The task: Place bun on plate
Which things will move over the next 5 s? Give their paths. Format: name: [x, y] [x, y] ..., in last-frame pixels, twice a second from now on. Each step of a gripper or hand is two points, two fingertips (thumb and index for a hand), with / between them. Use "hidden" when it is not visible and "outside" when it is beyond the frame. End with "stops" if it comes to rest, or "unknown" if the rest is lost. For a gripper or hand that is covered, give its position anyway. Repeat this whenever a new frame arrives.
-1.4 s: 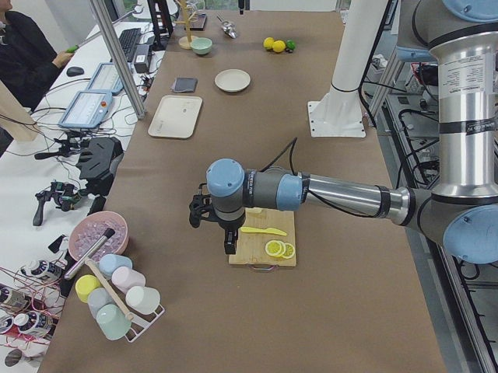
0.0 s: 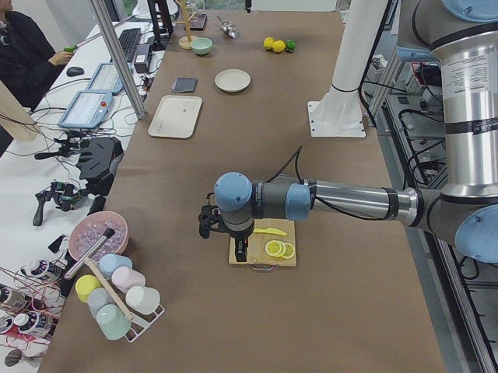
human hand: [67, 51]/[73, 54] [65, 52]/[71, 57] [62, 53]/[68, 60] [60, 51]/[65, 57] [57, 47]/[61, 51] [56, 45]/[59, 49] [57, 45]/[60, 50] [58, 47]/[61, 51] [61, 52]/[66, 57] stops
robot's left gripper: [243, 256]/[245, 228] [246, 257]/[247, 230] [247, 257]/[247, 229] [243, 251]/[245, 223] [240, 252]/[241, 223] [245, 253]/[249, 224] [243, 239]/[246, 212] [238, 226]/[240, 201] [237, 225]/[240, 200] stops
robot's right gripper: [250, 14]/[248, 8] [251, 15]/[250, 8] [252, 13]/[251, 7] [252, 13]/[251, 7] [252, 13]/[250, 7] [248, 22]/[246, 17] [240, 42]/[239, 36] [242, 59]/[241, 53] [236, 69]/[236, 63] [235, 73]/[235, 69] [235, 72]/[235, 72]

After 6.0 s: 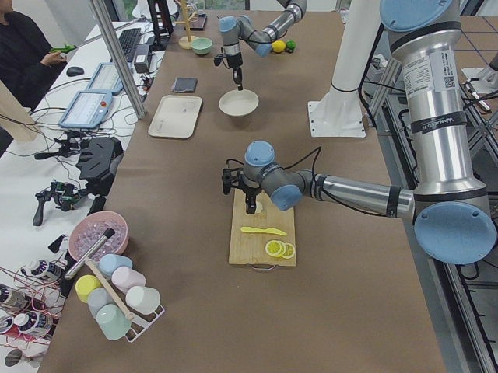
small pale bun: [254, 207] [254, 207] [253, 207] [252, 203] [244, 175] [237, 146] [240, 124] [247, 115] stops
round cream plate: [239, 103] [242, 106] [246, 110] [249, 113] hidden hidden hidden [249, 114] stops
robot's left gripper: [248, 212]/[247, 192] [250, 214]/[250, 197] [254, 215]/[254, 201] [255, 215]/[256, 205] [248, 194]/[249, 190] [236, 152]/[236, 148] [244, 124]/[244, 121] [250, 116]/[250, 113] [250, 118]/[250, 113] [248, 119]/[248, 107] [227, 141]/[228, 125]
robot's right gripper: [241, 91]/[241, 91] [249, 100]/[249, 100] [250, 101]/[250, 101] [248, 99]/[248, 99] [237, 85]/[239, 80] [227, 62]/[230, 58] [228, 47]/[229, 43] [232, 44]/[232, 39] [232, 44]/[232, 39] [232, 44]/[232, 39] [230, 38]/[230, 32]

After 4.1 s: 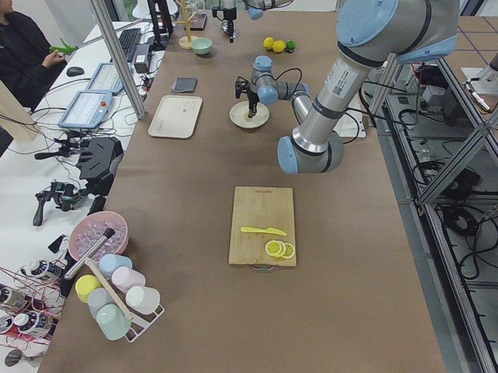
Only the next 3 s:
robot's left gripper: [250, 118]/[250, 112] [245, 120]/[245, 106] [220, 157]/[221, 140] [212, 233]/[218, 211] [223, 261]/[229, 236] [224, 254]/[230, 229] [224, 256]/[229, 231]
robot's right gripper: [232, 44]/[232, 39] [232, 43]/[231, 38] [229, 34]/[229, 28] [235, 19]/[234, 13] [244, 13]/[242, 7] [247, 13]/[245, 7] [249, 14]/[247, 8]

